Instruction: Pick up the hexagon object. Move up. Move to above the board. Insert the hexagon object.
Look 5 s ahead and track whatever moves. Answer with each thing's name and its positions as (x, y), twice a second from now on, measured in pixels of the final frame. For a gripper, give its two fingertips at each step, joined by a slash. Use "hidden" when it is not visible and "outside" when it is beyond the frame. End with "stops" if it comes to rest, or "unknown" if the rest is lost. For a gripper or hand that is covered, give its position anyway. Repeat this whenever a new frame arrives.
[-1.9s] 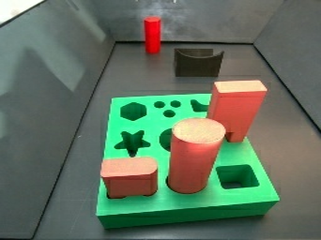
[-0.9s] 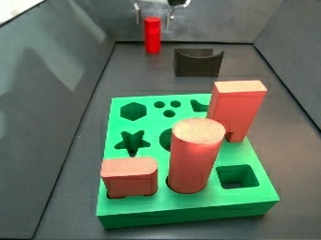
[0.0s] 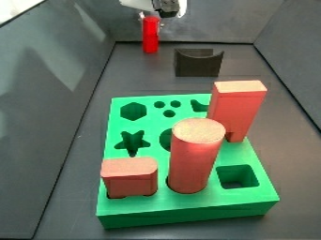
red hexagonal peg: (150, 35) (150, 35) (150, 25) (150, 15) (150, 9) hidden hidden hidden hidden hidden hidden
gripper: (157, 34)/(147, 32) (157, 34)/(147, 32) (157, 29)/(147, 27) (157, 14)/(146, 12) outside outside outside outside outside outside outside

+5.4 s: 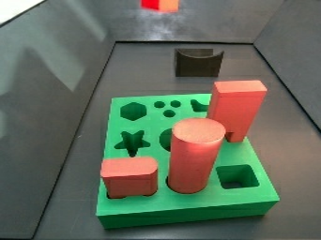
red hexagonal peg: (160, 2) (154, 17) (144, 37) (134, 57) (133, 69) (132, 79) (131, 85) (130, 87) (131, 87) (132, 90) (131, 97)
gripper: outside outside (156, 33)/(130, 35) (148, 51)/(124, 54) (146, 63)/(123, 65) (145, 76)/(123, 78) (143, 82)/(121, 84) (143, 83)/(121, 85) (143, 83)/(122, 85) (145, 84)/(123, 86) (143, 92)/(123, 93)

